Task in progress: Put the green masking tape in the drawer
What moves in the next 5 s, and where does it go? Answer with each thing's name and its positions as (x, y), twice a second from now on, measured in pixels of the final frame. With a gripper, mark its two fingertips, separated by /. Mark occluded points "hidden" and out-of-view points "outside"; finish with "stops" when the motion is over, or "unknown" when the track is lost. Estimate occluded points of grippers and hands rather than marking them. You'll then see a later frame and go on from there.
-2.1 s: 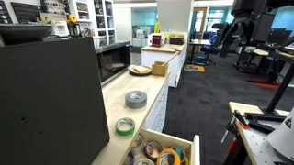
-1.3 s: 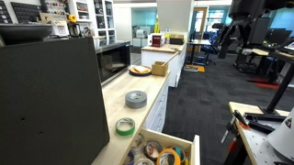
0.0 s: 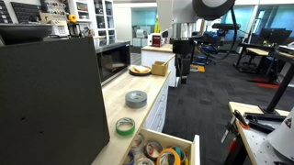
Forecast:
gripper: (178, 77)/(182, 83) (175, 77)/(179, 83) (173, 79)/(177, 86) (158, 84)/(161, 92) (146, 93)/(151, 102) (139, 95)/(146, 104) (138, 95)/(145, 104) (138, 106)/(146, 115) (135, 112)/(146, 121) (132, 119)/(144, 128) (129, 123)/(142, 131)

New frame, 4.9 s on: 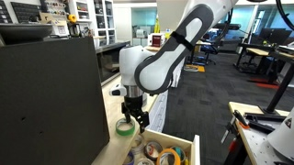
green masking tape roll: (125, 127) (125, 127) (125, 127) (127, 127) (129, 125) (130, 122) (138, 125) (156, 136) (167, 146) (170, 153) (170, 155)
gripper: (129, 122)/(142, 131) (131, 126)/(143, 134) (131, 129)/(139, 134) (133, 130)/(135, 131) (132, 127)/(133, 128) (131, 120)/(132, 121) (147, 127)/(149, 128) (168, 140)/(170, 141) (175, 148)/(177, 148) (173, 148)/(177, 151) (163, 143)/(177, 152)

